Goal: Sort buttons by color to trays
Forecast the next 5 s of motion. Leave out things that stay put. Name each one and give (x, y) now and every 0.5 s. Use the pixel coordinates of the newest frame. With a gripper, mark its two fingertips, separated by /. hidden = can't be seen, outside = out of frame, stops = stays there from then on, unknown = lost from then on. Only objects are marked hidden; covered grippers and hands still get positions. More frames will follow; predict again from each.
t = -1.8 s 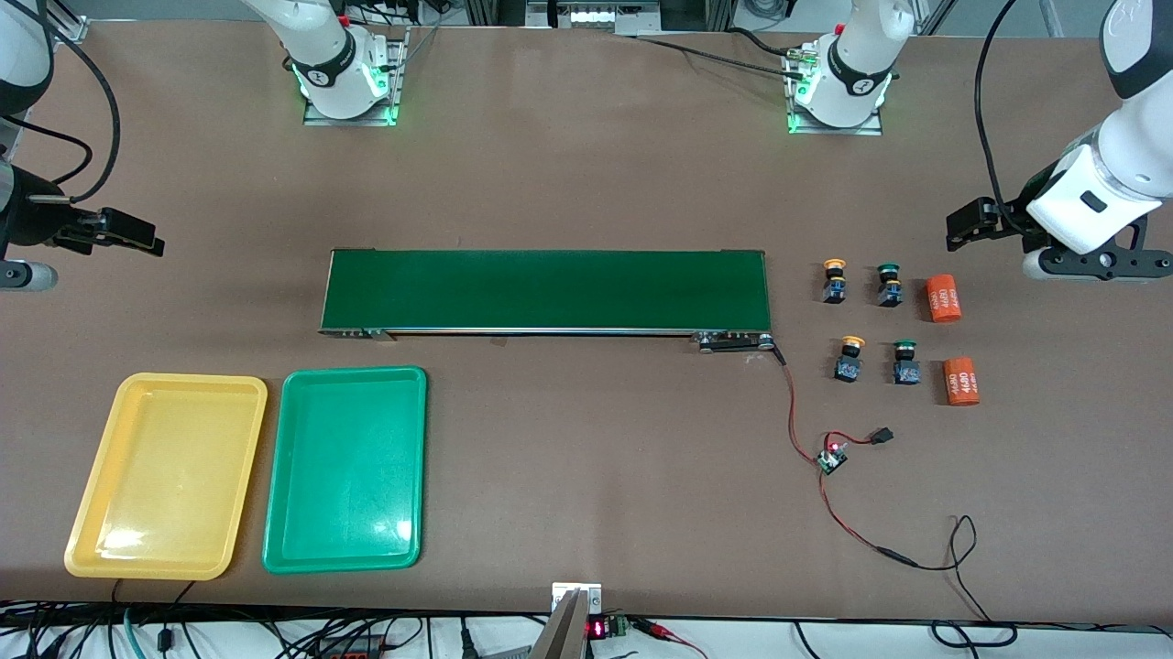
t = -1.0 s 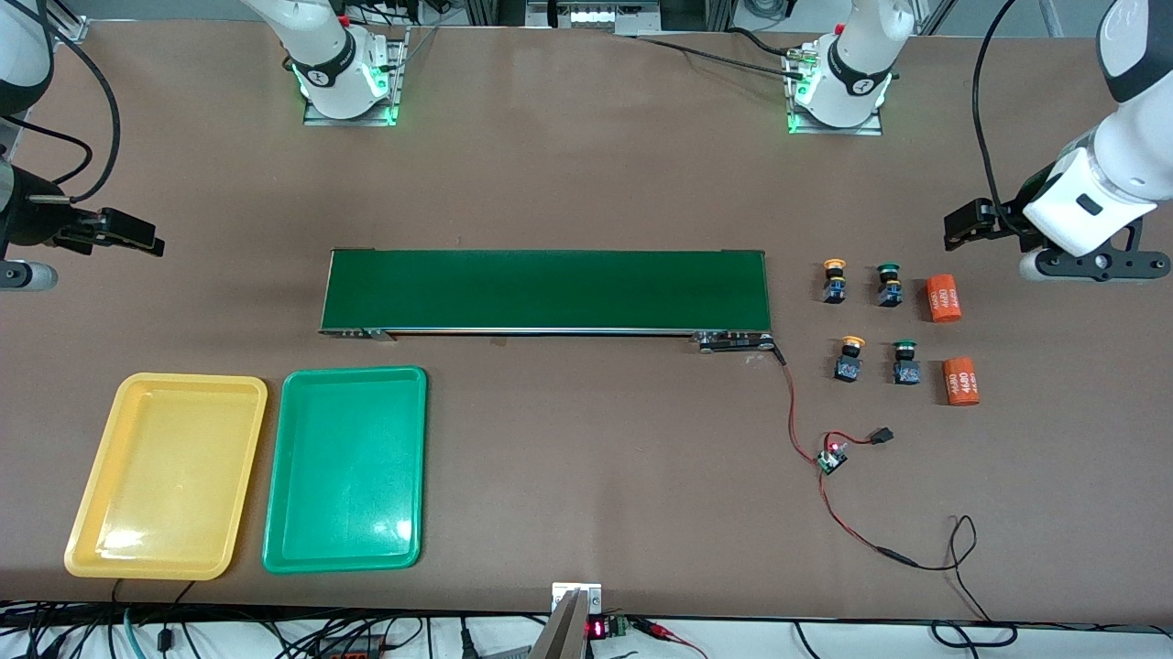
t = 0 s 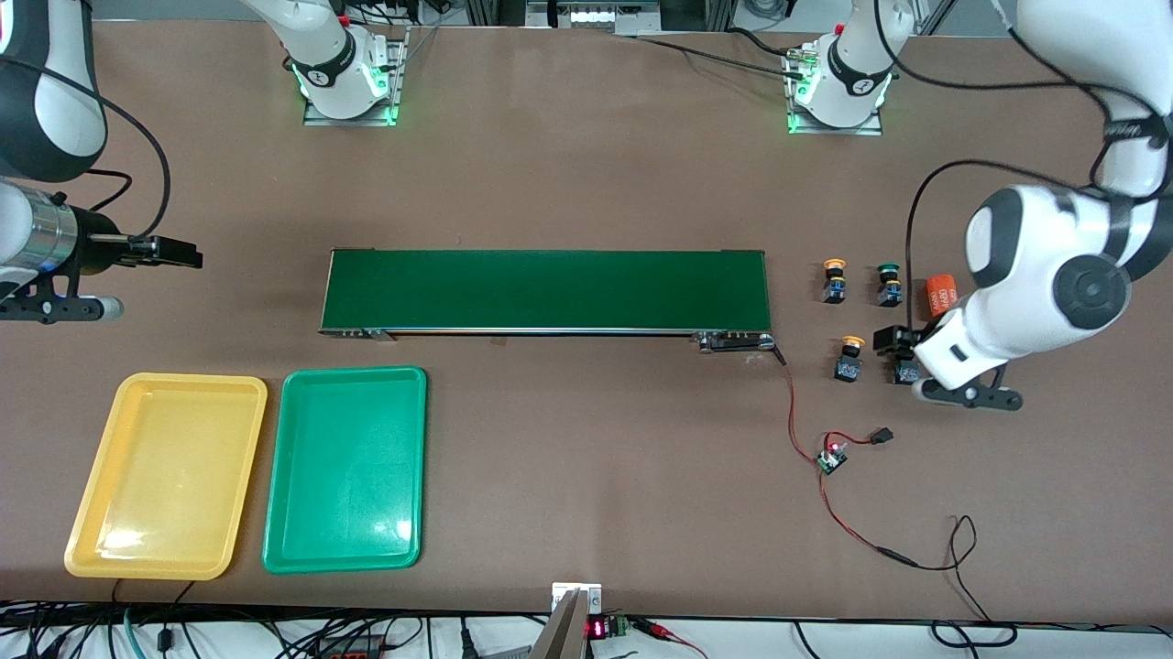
yellow push button: (849, 359) (849, 359) hidden hidden (777, 291) (764, 290) (742, 288) (721, 286) (707, 286) (696, 286) (684, 286)
robot's left gripper: (881, 350)/(938, 357) (839, 371)/(888, 381) (834, 363)/(868, 375) (834, 368)/(854, 376) (812, 331)/(834, 340) (728, 289)/(750, 294) (715, 295)/(746, 301) (765, 294)/(818, 296) (823, 278)/(875, 278) (810, 283)/(857, 285) (815, 291)/(843, 292)

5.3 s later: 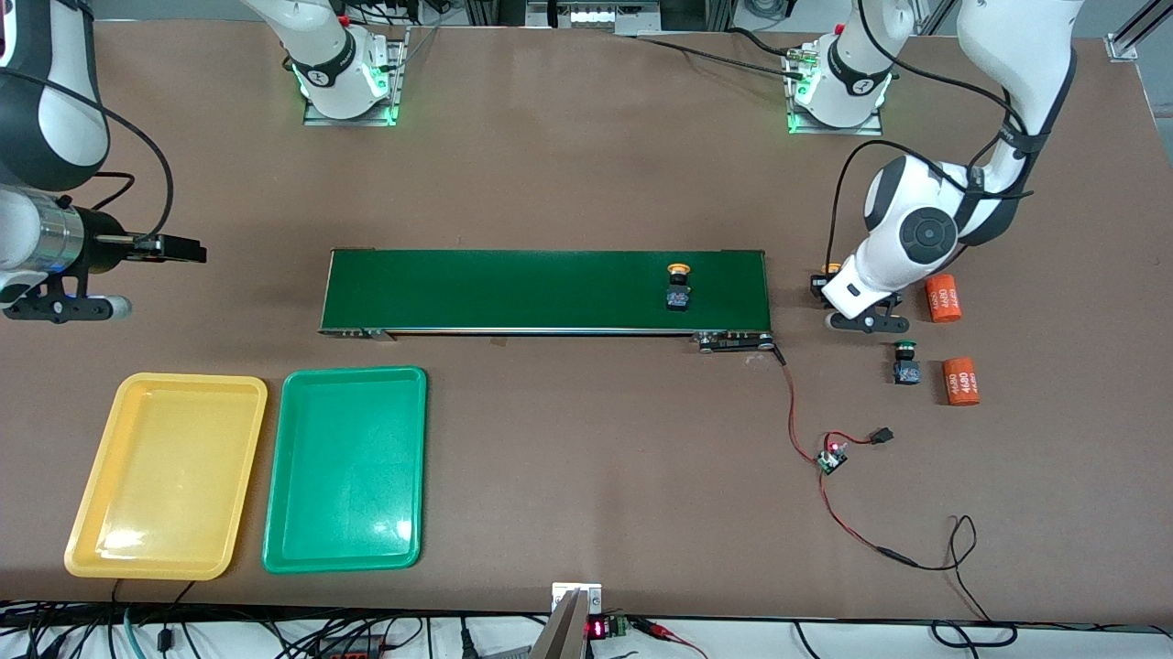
yellow push button: (678, 286) (667, 286) (655, 286) (644, 286) (633, 286) (624, 286) (613, 286) (603, 286) (592, 286) (581, 286) (571, 286)
yellow push button: (832, 284) (827, 291) hidden hidden (723, 280) (715, 280) (703, 280) (693, 280) (684, 280) (673, 280) (662, 280)
robot's left gripper: (824, 297)/(841, 298) (818, 306)/(837, 309) (746, 294)/(764, 296) (725, 291)/(749, 294) (747, 303)/(799, 305) (863, 324)/(918, 330) (939, 306)/(992, 311) (930, 305)/(979, 309) (921, 299)/(961, 303) (944, 297)/(969, 300) (910, 293)/(937, 302)
robot's right gripper: (142, 255)/(201, 256) (180, 247)/(236, 247) (257, 225)/(312, 232) (316, 236)/(371, 238) (338, 237)/(392, 236) (338, 237)/(392, 236) (337, 237)/(391, 236) (340, 240)/(394, 239) (389, 245)/(442, 246) (433, 263)/(485, 265) (431, 267)/(483, 269)

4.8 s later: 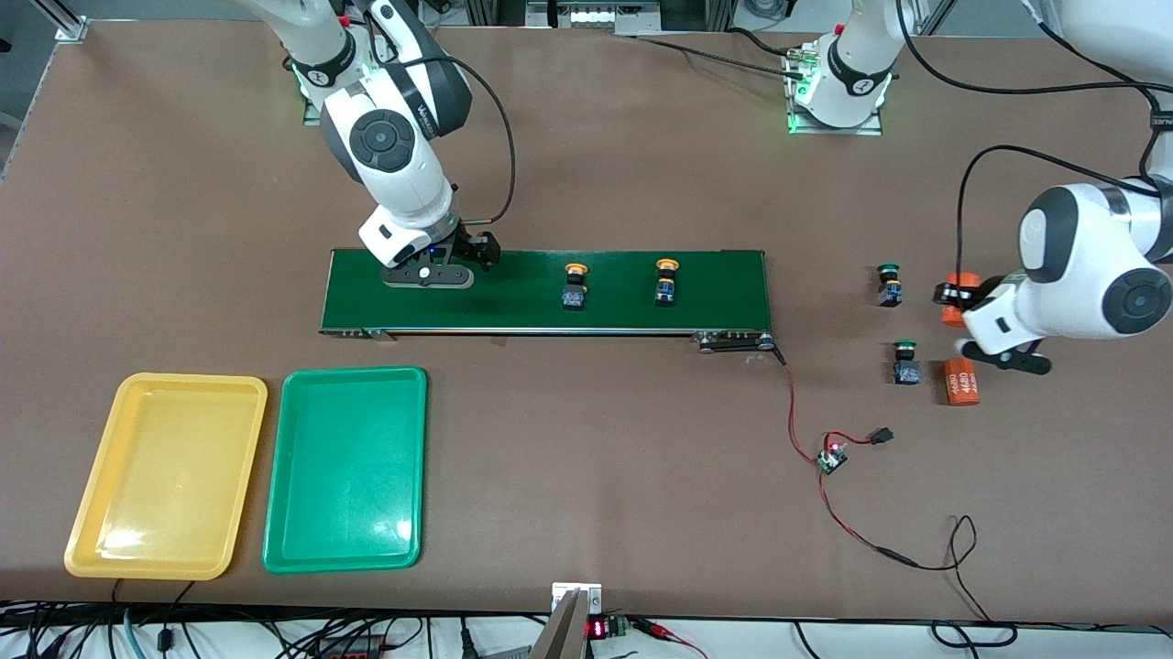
yellow push button: (574, 286) (564, 286) (553, 286) (543, 286) (532, 286) (520, 286) (510, 286) (503, 286) (497, 287) (402, 307) (250, 345)
yellow push button: (665, 280) (655, 280) (645, 280) (634, 280) (623, 280) (612, 280) (601, 280) (590, 280) (578, 280) (570, 280) (559, 280)
orange cylinder: (960, 298) hidden (742, 306) (727, 301) (708, 295) (701, 292) (693, 284) (682, 284) (672, 284) (662, 284) (650, 284)
robot's left gripper: (938, 298)/(965, 304) (838, 281)/(860, 297) (765, 287)/(776, 312) (725, 292)/(726, 319) (713, 288)/(712, 314) (713, 273)/(710, 320) (741, 276)/(744, 328) (816, 319)/(840, 370) (914, 345)/(962, 379) (984, 385)/(1042, 401) (957, 381)/(1007, 385)
robot's right gripper: (432, 267)/(484, 268) (430, 268)/(482, 270) (425, 270)/(477, 273) (425, 269)/(476, 274) (453, 271)/(504, 273) (461, 278)/(511, 279) (466, 286)/(516, 287) (475, 296)/(520, 296) (479, 304)/(500, 304) (398, 324)/(422, 322) (248, 357)/(272, 353)

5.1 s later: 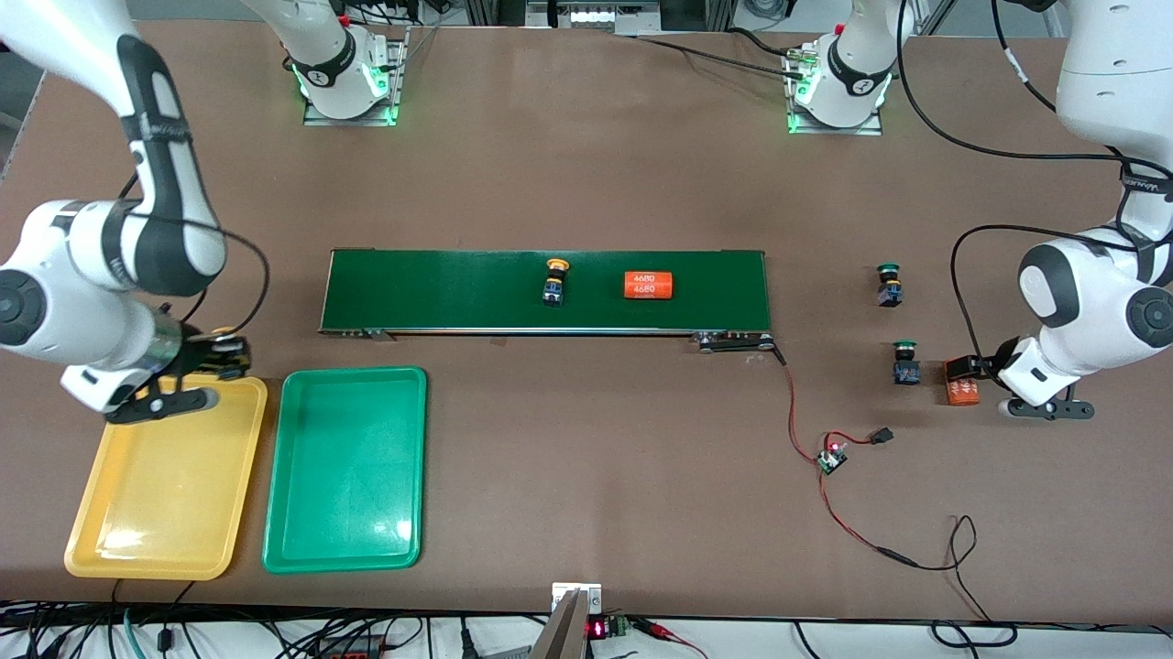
yellow push button: (205, 357) (176, 397) (167, 415) stops
yellow push button: (555, 280) (544, 280) (532, 280) (522, 280) (511, 280) (500, 280) (488, 280) (476, 280) (466, 280) (457, 281) (440, 286)
orange cylinder: (647, 284) (637, 284) (626, 284) (615, 284) (603, 284) (592, 284) (581, 284) (569, 284) (558, 284) (547, 284) (536, 284)
orange cylinder: (960, 381) (963, 382) (964, 377) (929, 348) (827, 317) hidden (714, 290) (702, 287) (691, 287) (681, 287) (670, 287)
robot's left gripper: (951, 378)/(1000, 379) (948, 378)/(979, 377) (951, 380)/(975, 378) (920, 340)/(945, 344) (816, 290)/(836, 308) (741, 278)/(751, 303) (714, 273)/(716, 299) (715, 271)/(718, 314) (776, 294)/(799, 344) (856, 326)/(905, 356) (906, 363)/(960, 367)
robot's right gripper: (223, 367)/(248, 362) (171, 416)/(195, 410) (144, 426)/(169, 420) (126, 429)/(183, 415) (198, 388)/(250, 382) (291, 334)/(345, 334) (385, 307)/(438, 308) (412, 290)/(462, 296) (418, 285)/(467, 293) (424, 292)/(469, 298) (432, 301)/(449, 303)

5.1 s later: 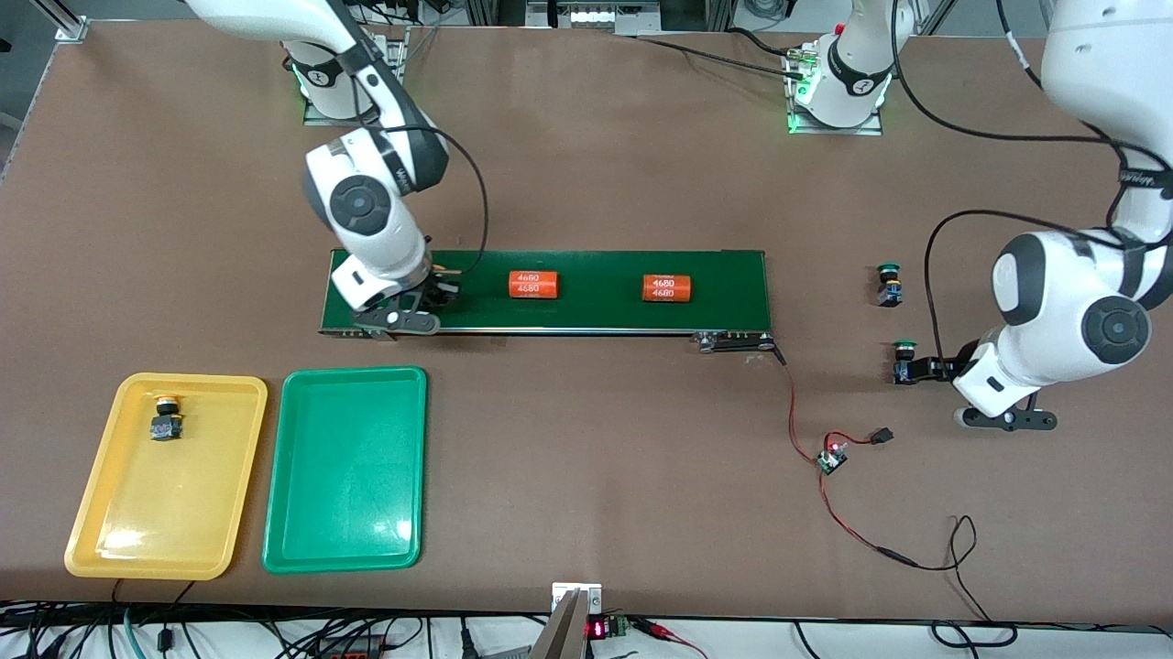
yellow push button: (434, 287) (315, 321) (222, 362) (198, 393) (197, 401) (196, 409) stops
orange cylinder: (533, 284) (522, 284) (513, 284) (502, 284) (491, 284) (479, 284) (468, 284) (459, 284) (449, 284) (439, 284) (429, 284)
orange cylinder: (667, 287) (655, 287) (645, 287) (634, 287) (623, 287) (613, 287) (602, 287) (592, 287) (581, 287) (570, 287) (559, 287)
green push button: (905, 362) (905, 362) (905, 364) (882, 356) (815, 329) (748, 301) (706, 285) (698, 284) (689, 284) (679, 284) (669, 284)
robot's left gripper: (913, 376)/(966, 378) (886, 375)/(934, 376) (888, 373)/(915, 373) (899, 374)/(920, 375) (809, 330)/(831, 330) (729, 301)/(751, 303) (696, 293)/(717, 294) (691, 298)/(738, 300) (797, 311)/(853, 311) (876, 305)/(930, 306) (876, 306)/(924, 311)
robot's right gripper: (420, 305)/(438, 307) (297, 344)/(316, 345) (211, 380)/(230, 379) (188, 413)/(207, 410) (179, 422)/(203, 418) (158, 422)/(212, 413) (189, 373)/(246, 370) (250, 297)/(307, 303) (334, 274)/(389, 279) (368, 280)/(422, 285) (381, 280)/(434, 285)

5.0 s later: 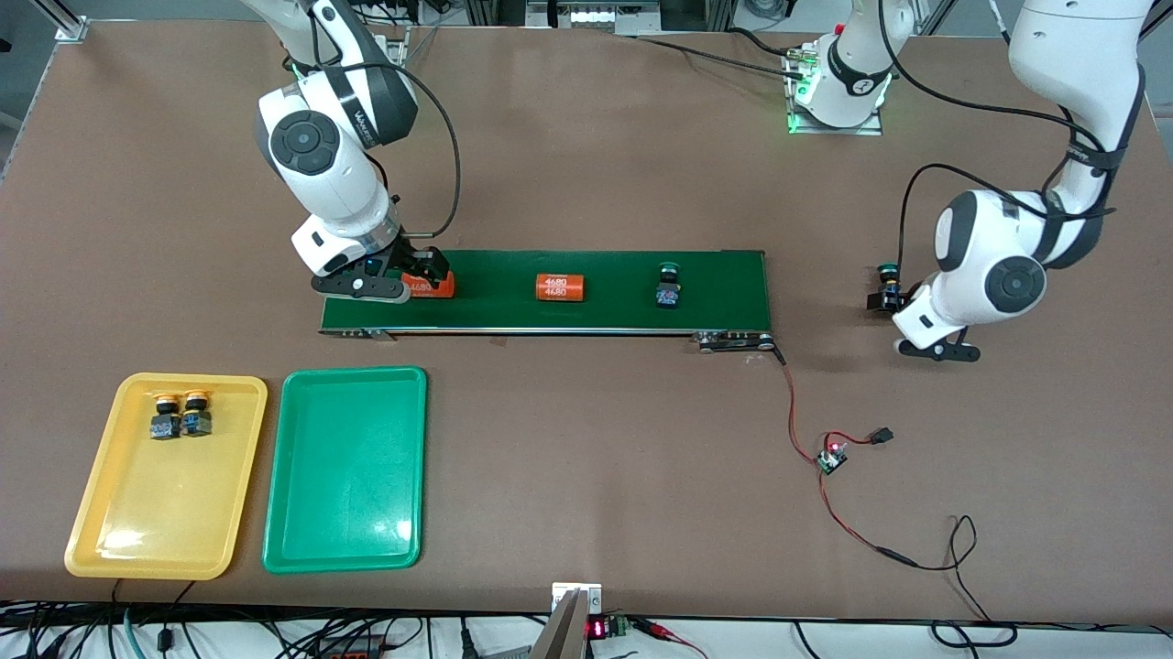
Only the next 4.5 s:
orange cylinder: (429, 284) (418, 284) (407, 284) (396, 284) (385, 284) (378, 284) hidden (349, 282) (338, 282) (328, 282)
orange cylinder: (559, 287) (548, 287) (537, 286) (526, 284) (515, 284) (504, 284) (493, 284) (481, 284) (470, 284) (462, 284)
green push button: (669, 284) (656, 284) (645, 284) (635, 284) (624, 284) (613, 284) (601, 284) (590, 284) (580, 284) (570, 284)
green push button: (889, 284) (889, 284) (892, 285) (868, 287) (803, 285) (741, 281) (722, 280) (714, 280) (703, 280) (693, 280)
robot's left gripper: (876, 306)/(924, 310) (870, 294)/(909, 298) (881, 296)/(898, 297) (870, 299)/(888, 301) (779, 293)/(797, 295) (728, 292)/(746, 294) (709, 294)/(747, 296) (763, 280)/(821, 280) (909, 251)/(978, 252) (951, 213)/(1026, 216)
robot's right gripper: (381, 280)/(433, 285) (383, 278)/(436, 283) (382, 278)/(435, 283) (379, 278)/(432, 284) (379, 278)/(432, 284) (380, 278)/(432, 284) (396, 272)/(448, 278) (426, 262)/(477, 265) (449, 256)/(499, 261) (448, 257)/(498, 262)

